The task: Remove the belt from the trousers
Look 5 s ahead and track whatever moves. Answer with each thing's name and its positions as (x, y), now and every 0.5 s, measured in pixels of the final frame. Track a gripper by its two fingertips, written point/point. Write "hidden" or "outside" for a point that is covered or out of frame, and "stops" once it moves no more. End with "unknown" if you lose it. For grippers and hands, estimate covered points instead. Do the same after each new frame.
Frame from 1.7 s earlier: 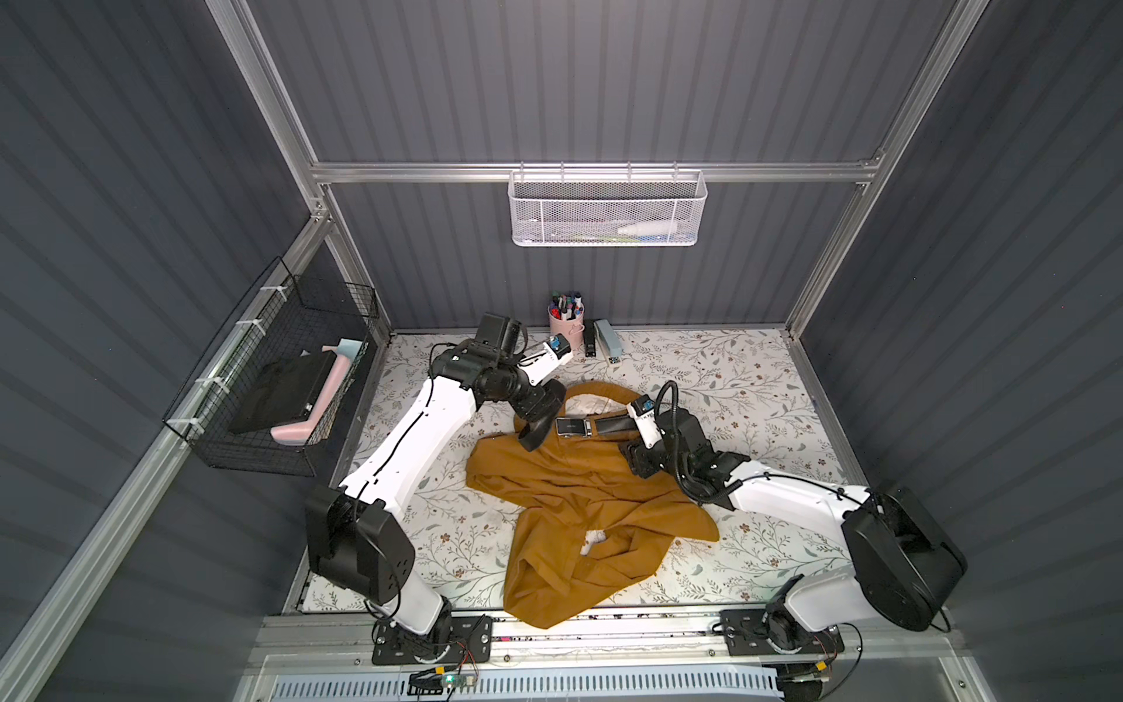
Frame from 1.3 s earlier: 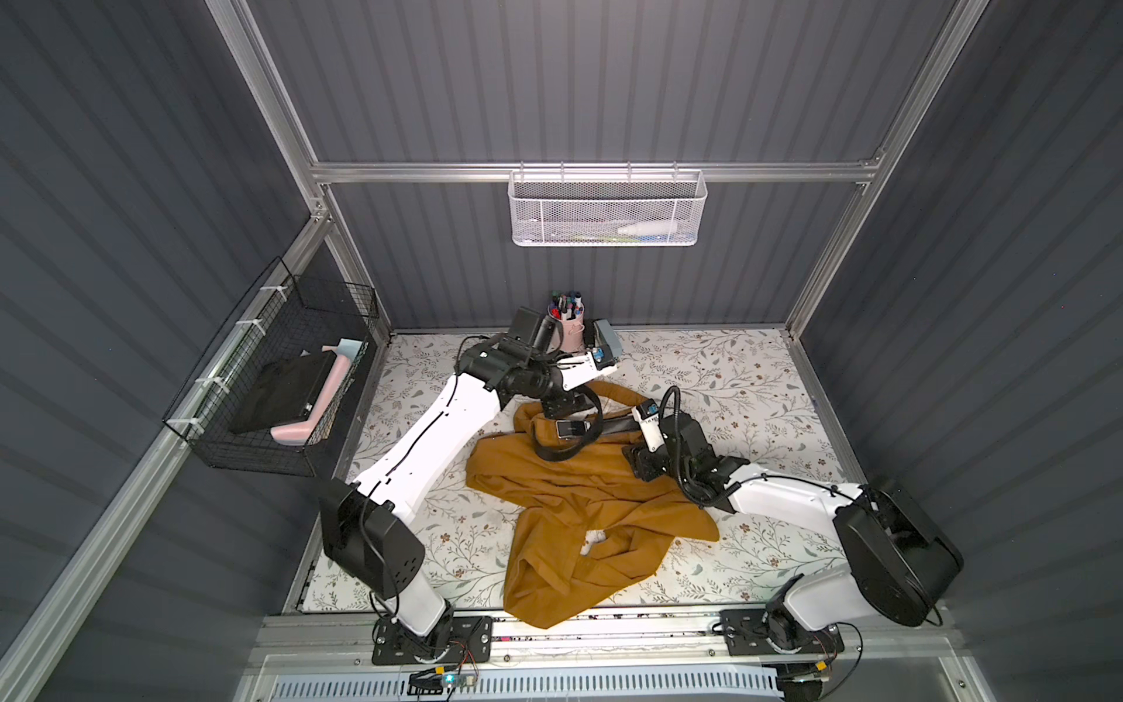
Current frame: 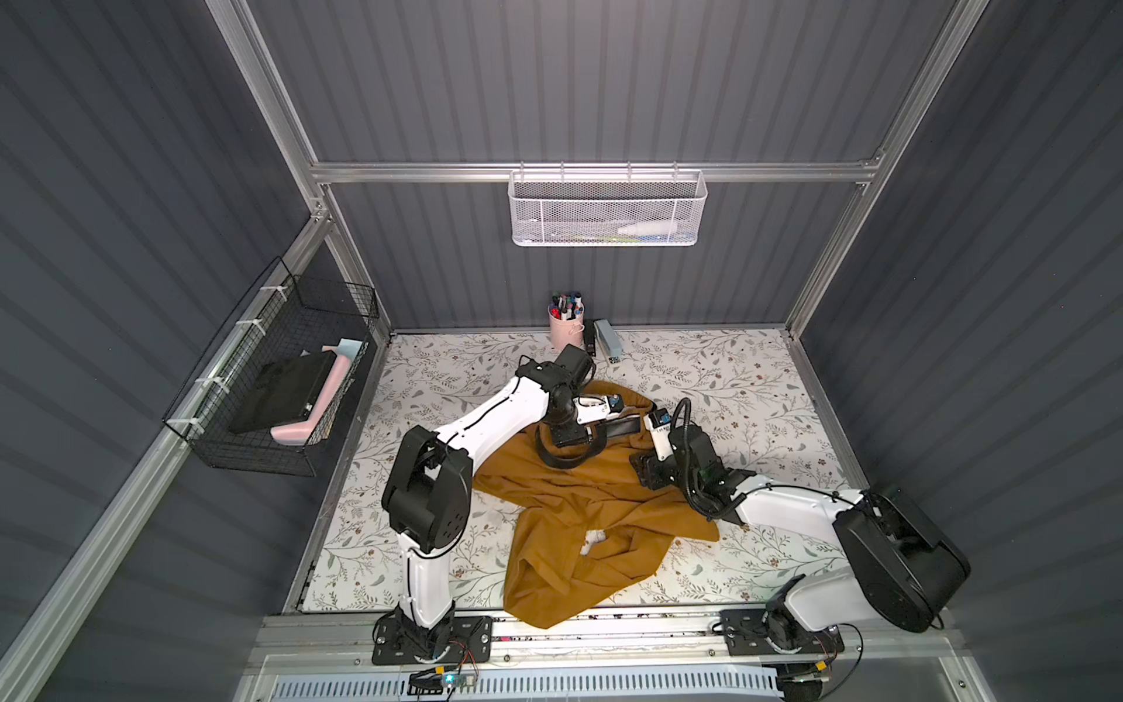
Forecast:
black belt: (586, 439) (585, 441) (583, 437) (584, 437) (585, 438) (591, 432) (588, 401) (587, 378) (614, 364) (632, 357) (624, 361)
brown trousers: (584, 500) (584, 500) (584, 500) (584, 500) (584, 498) (584, 497) (585, 492) (587, 487) (613, 480) (633, 476) (633, 476)
robot's left gripper: (572, 420)/(577, 442) (573, 431)/(575, 439) (594, 382)/(594, 383) (577, 420)/(581, 433) (565, 426)/(571, 449) (571, 429)/(574, 439) (586, 378)/(591, 390) (594, 358)/(600, 370) (579, 345)/(586, 359) stops
robot's right gripper: (631, 459)/(653, 450) (625, 464)/(647, 453) (617, 440)/(644, 427) (629, 448)/(646, 441) (629, 454)/(650, 446) (630, 458)/(666, 446) (637, 433)/(676, 417) (628, 412)/(653, 403) (690, 380)/(696, 380) (674, 377)/(715, 363) (637, 355)/(678, 335)

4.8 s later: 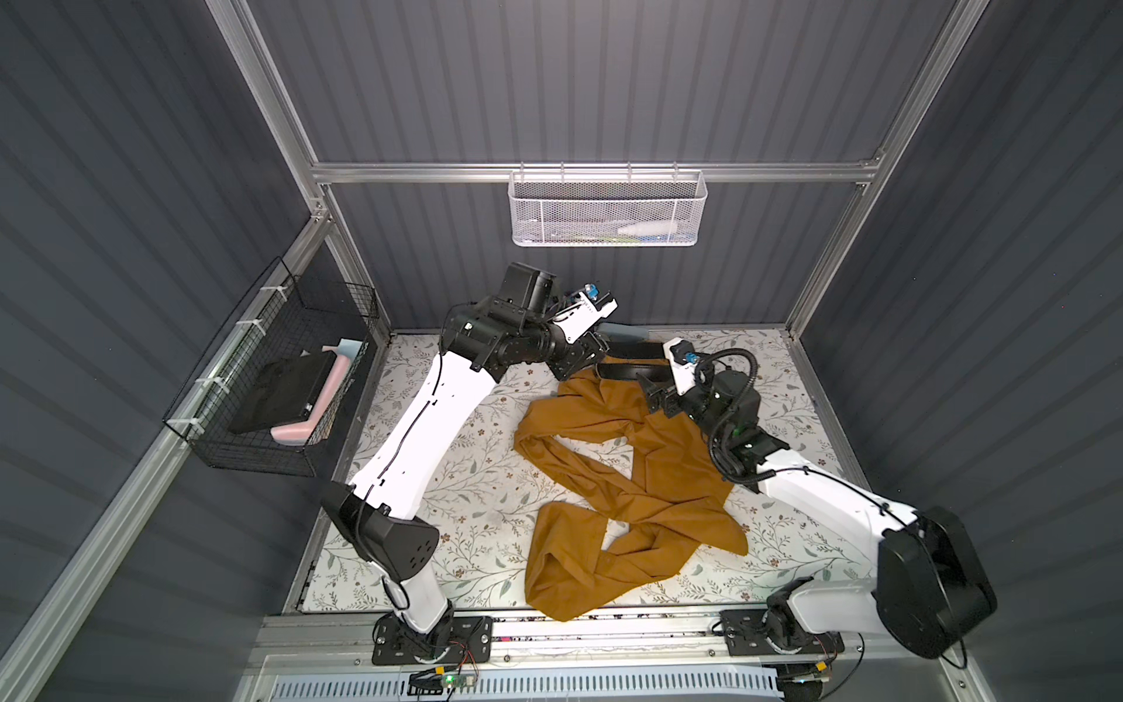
black belt: (628, 358) (618, 364) (627, 382) (643, 398) (648, 403) (648, 405) (630, 385) (612, 376) (611, 383) (618, 399) (619, 402)
robot's left gripper: (587, 341)/(596, 353) (565, 363)/(576, 375) (563, 408)/(572, 415) (581, 375)/(599, 396) (638, 384)/(652, 405) (648, 395)/(656, 407) (637, 370)/(637, 371) (570, 357)/(571, 358) (551, 422)/(552, 422) (551, 415)/(570, 431) (630, 350)/(649, 370)
robot's right gripper: (638, 374)/(678, 351) (644, 341)/(670, 329) (664, 345)/(667, 343) (664, 361)/(666, 359) (666, 361)/(668, 360) (666, 359)/(669, 358) (662, 355)/(693, 347) (643, 343)/(661, 338) (671, 343)/(673, 342) stops

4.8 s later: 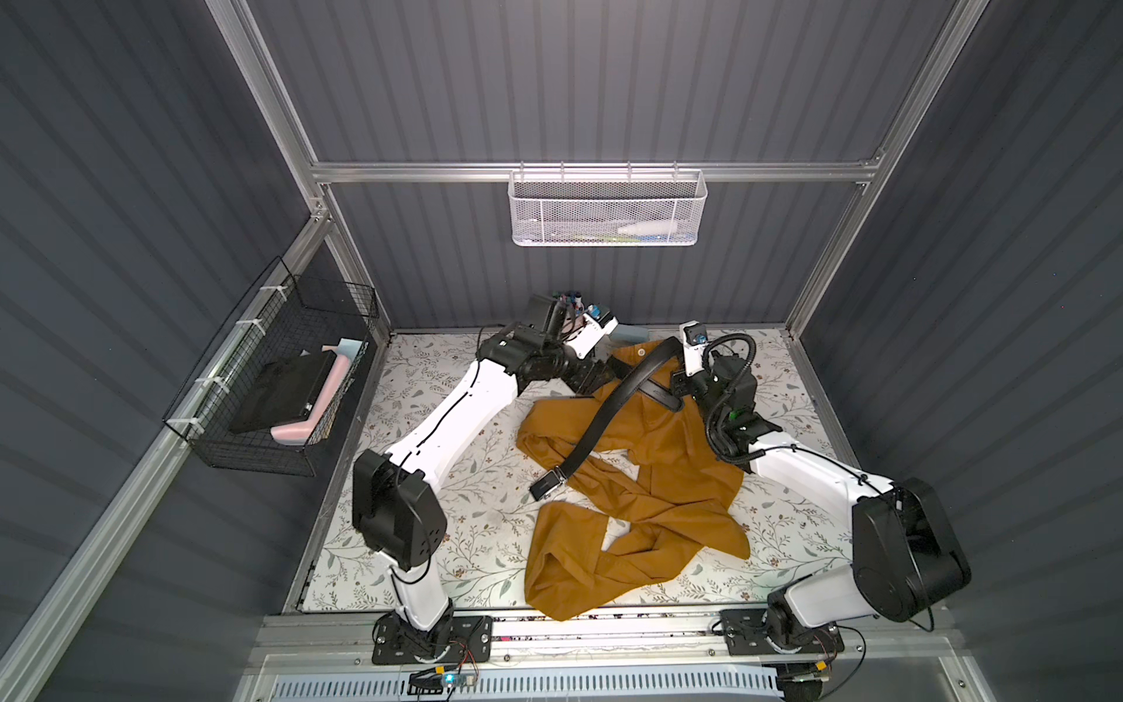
black belt: (619, 400) (618, 405) (608, 397) (598, 389) (588, 381) (579, 378) (577, 372) (592, 370) stops
brown trousers: (640, 474) (640, 474) (636, 472) (632, 470) (628, 469) (619, 467) (614, 465) (631, 432) stops
robot's left gripper: (594, 360)/(613, 378) (646, 369)/(659, 383) (647, 356)/(649, 358) (605, 323)/(607, 326) (609, 333)/(612, 336) (613, 313)/(616, 315) (616, 311)/(618, 313) (627, 318)/(630, 319) (632, 311)/(634, 313) (647, 326)/(648, 327) (646, 329)/(647, 331)
robot's right gripper: (676, 347)/(679, 346) (678, 348)/(680, 347) (663, 346)/(682, 341) (638, 319)/(666, 310) (640, 346)/(679, 333) (658, 381)/(692, 358) (620, 369)/(637, 354) (664, 351)/(678, 351) (687, 363)/(714, 355) (641, 358)/(666, 333) (608, 323)/(625, 306)

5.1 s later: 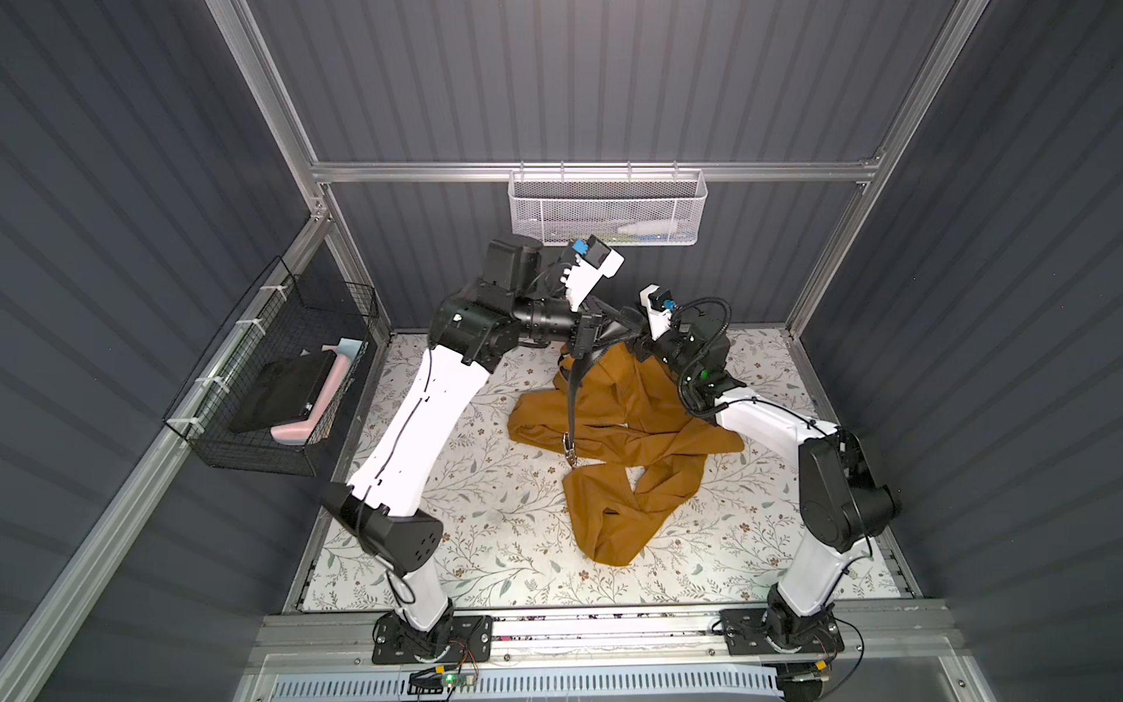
black belt: (588, 360) (576, 363) (561, 384) (559, 380) (559, 381) (551, 376) (533, 366) (517, 380) (485, 415) (477, 444) (483, 444)
robot's left gripper: (638, 329)/(640, 331) (596, 351)/(597, 353) (551, 389)/(566, 402) (611, 332)/(628, 359) (641, 348)/(645, 353) (635, 332)/(638, 336) (593, 293)/(598, 298) (570, 287)/(575, 292) (496, 353)/(501, 355) (470, 400)/(496, 408) (468, 388)/(509, 402)
robot's right gripper: (615, 317)/(635, 304) (676, 323)/(681, 322) (691, 319)/(693, 318) (674, 338)/(676, 337) (674, 339)/(676, 338) (669, 338)/(692, 333) (678, 355)/(701, 353) (684, 365)/(708, 363) (704, 324)/(734, 321) (745, 370)/(791, 378) (753, 383)/(801, 397)

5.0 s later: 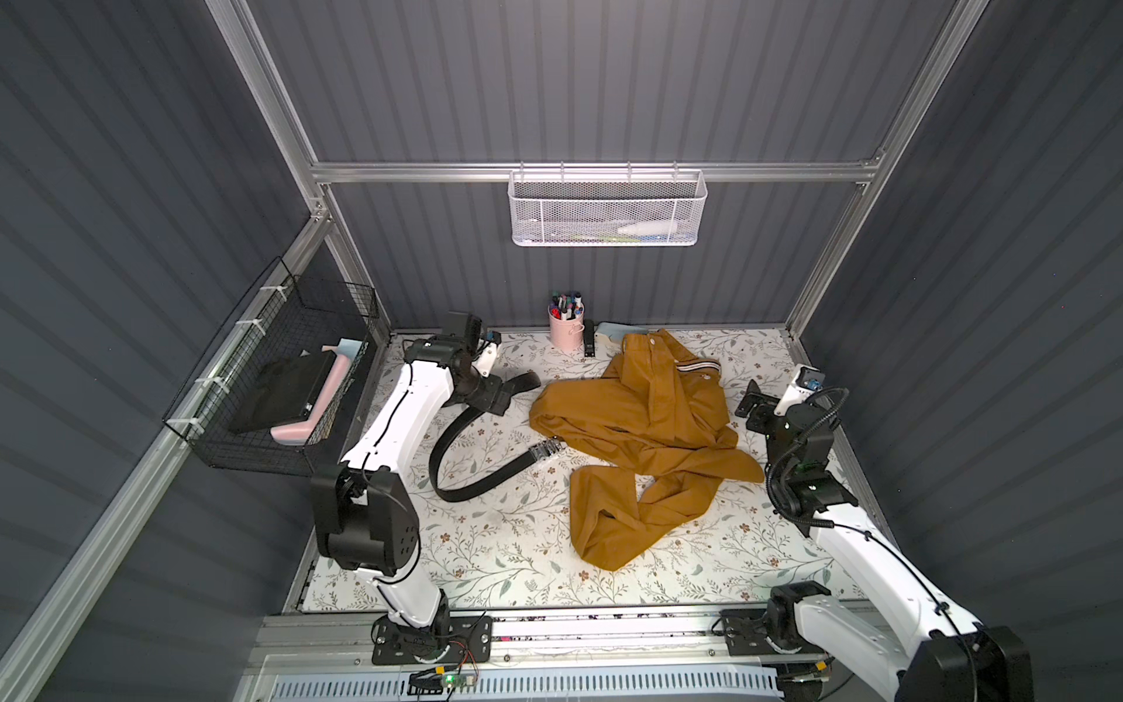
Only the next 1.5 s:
robot's left gripper: (467, 392)/(507, 405) (476, 359)/(518, 373) (430, 422)/(472, 419) (439, 448)/(478, 445)
robot's right gripper: (753, 382)/(801, 396) (753, 402)/(800, 416) (749, 414)/(794, 428) (740, 416)/(784, 428)

